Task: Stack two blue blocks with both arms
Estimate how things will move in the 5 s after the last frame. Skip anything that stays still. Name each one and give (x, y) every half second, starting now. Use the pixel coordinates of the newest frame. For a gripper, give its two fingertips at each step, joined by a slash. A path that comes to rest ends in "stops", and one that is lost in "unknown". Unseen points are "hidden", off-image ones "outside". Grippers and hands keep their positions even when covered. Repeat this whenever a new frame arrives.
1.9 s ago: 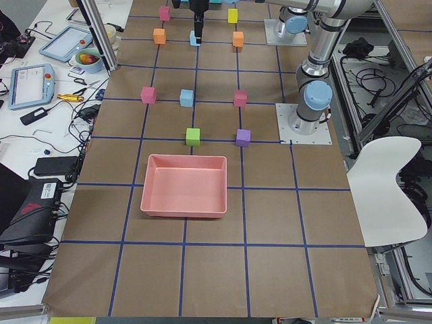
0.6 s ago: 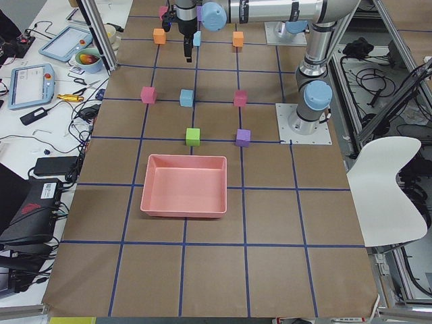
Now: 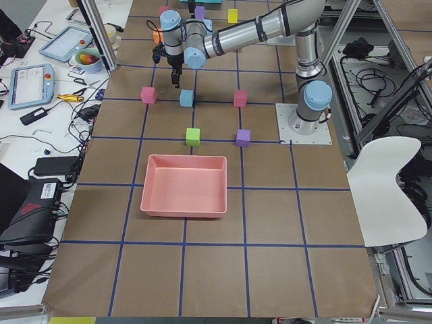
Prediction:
light blue block: (187, 98) (187, 98) (187, 98) (187, 97) (188, 95) (187, 91) (187, 87) (186, 83) (188, 80) (192, 72) (198, 63)
light blue block: hidden hidden (195, 38) (194, 39) (193, 40) (199, 48) (205, 57) (211, 65) stops
left gripper: (177, 88)/(177, 82) (179, 94)/(179, 88) (182, 101)/(182, 95) (183, 100)/(183, 95) (184, 97)/(184, 92) (183, 93)/(184, 88) (183, 89)/(184, 84) (183, 85)/(184, 79) (184, 82)/(185, 77) (189, 74)/(189, 69) (196, 64)/(196, 59)
right gripper: (192, 16)/(192, 11) (192, 26)/(192, 22) (192, 37)/(192, 32) (191, 41)/(191, 36) (190, 41)/(190, 37) (196, 49)/(196, 45) (202, 58)/(202, 53) (208, 66)/(208, 61) (207, 61)/(207, 57) (205, 50)/(205, 46) (203, 38)/(203, 34)

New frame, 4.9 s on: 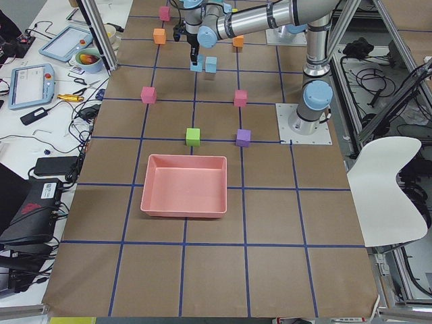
light blue block: (196, 63) (205, 58) (212, 53) stops
left gripper: (194, 65)/(194, 60) (203, 59)/(203, 55) (210, 55)/(210, 51) (210, 56)/(210, 51) (210, 56)/(210, 51) (209, 57)/(209, 52) (207, 56)/(207, 51) (205, 56)/(205, 50) (203, 55)/(203, 50) (200, 54)/(200, 49) (198, 53)/(198, 48)

